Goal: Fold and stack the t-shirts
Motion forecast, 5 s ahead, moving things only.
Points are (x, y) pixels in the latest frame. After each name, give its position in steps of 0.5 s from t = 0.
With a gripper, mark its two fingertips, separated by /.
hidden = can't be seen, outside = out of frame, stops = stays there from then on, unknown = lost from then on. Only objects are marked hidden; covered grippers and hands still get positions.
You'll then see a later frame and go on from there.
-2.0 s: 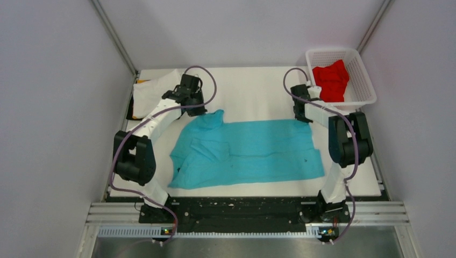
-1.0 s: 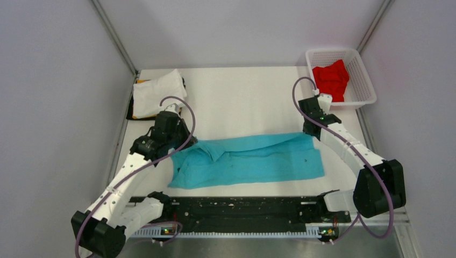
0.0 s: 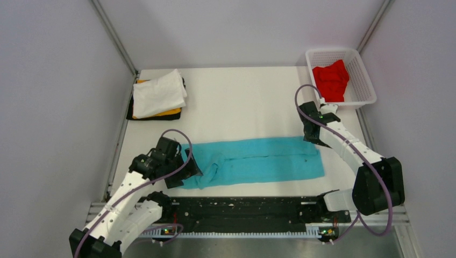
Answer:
turquoise t-shirt: (247, 162) (247, 162) (247, 162) (246, 162) (246, 162) (245, 162) (245, 162) (244, 162) (251, 147) (252, 135) (252, 133)
robot's left gripper: (183, 183)/(201, 174) (191, 166)/(208, 155) (183, 164)/(194, 155) (192, 158)/(192, 158) (189, 159)/(189, 159) (188, 159)/(188, 159) (186, 158)/(187, 158) (187, 156)/(203, 146) (209, 149)/(224, 138) (246, 89)/(255, 78) (245, 81)/(254, 71)
robot's right gripper: (316, 140)/(334, 145) (275, 135)/(293, 139) (227, 173)/(236, 162) (218, 170)/(223, 163) (217, 165)/(218, 163) (222, 166)/(222, 166) (231, 170)/(239, 156) (270, 137)/(290, 137) (270, 148)/(289, 150) (248, 180)/(263, 174) (249, 178)/(263, 172)

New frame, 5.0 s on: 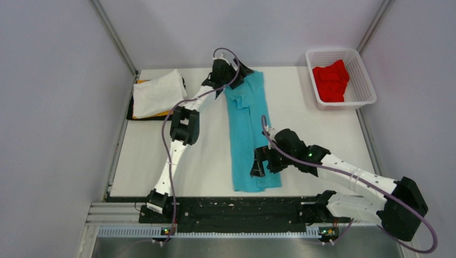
turquoise t-shirt: (252, 133) (252, 133) (252, 133) (253, 136) (254, 138) (253, 122) (252, 116) (252, 114) (252, 114) (252, 114) (251, 120)
robot's left gripper: (244, 81)/(253, 71) (233, 114)/(249, 110) (229, 186)/(243, 183) (238, 190)/(238, 190) (243, 173)/(243, 173) (241, 129)/(241, 129) (234, 117)/(234, 117) (224, 116)/(238, 107) (221, 145)/(236, 137) (228, 151)/(235, 147) (233, 150)/(233, 150)
robot's right gripper: (251, 173)/(267, 167) (271, 176)/(289, 180) (272, 181)/(281, 184) (277, 188)/(277, 188) (273, 179)/(273, 179) (268, 137)/(268, 137) (269, 121)/(269, 121) (262, 108)/(276, 112) (269, 137)/(283, 142) (272, 146)/(278, 148) (273, 150)/(273, 150)

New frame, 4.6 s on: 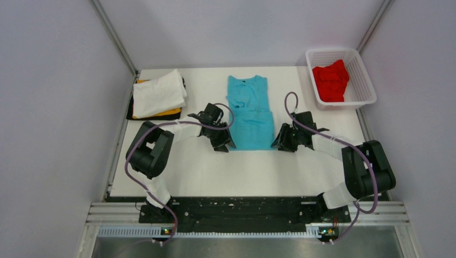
turquoise t-shirt: (252, 114) (251, 122) (250, 129) (249, 121) (249, 114) (249, 111) (249, 112) (251, 112) (240, 109) (208, 100) (189, 94)
robot's left gripper: (228, 151)/(235, 147) (233, 150)/(233, 150) (230, 163)/(230, 163) (231, 114)/(231, 114) (227, 95)/(227, 95) (223, 96)/(236, 88) (220, 106)/(234, 99) (228, 111)/(237, 107) (241, 109)/(241, 109) (207, 93)/(207, 93) (184, 78)/(184, 78)
robot's right gripper: (272, 146)/(278, 148) (273, 150)/(273, 150) (275, 165)/(275, 165) (270, 124)/(270, 124) (271, 99)/(271, 100) (263, 89)/(273, 96) (274, 94)/(290, 100) (282, 100)/(300, 105) (285, 105)/(304, 109) (290, 106)/(309, 110) (293, 106)/(313, 110)

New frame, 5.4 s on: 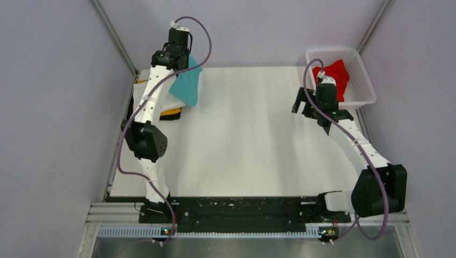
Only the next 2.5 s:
turquoise t-shirt: (185, 83) (178, 80) (164, 88) (161, 91) stops
robot's left gripper: (178, 67)/(178, 67) (162, 73)/(163, 73) (145, 83)/(145, 83) (131, 83)/(149, 79) (171, 101)/(188, 94) unknown
robot's right gripper: (294, 106)/(314, 111) (294, 108)/(314, 113) (293, 111)/(313, 115) (297, 110)/(317, 115) (302, 128)/(322, 135) unknown

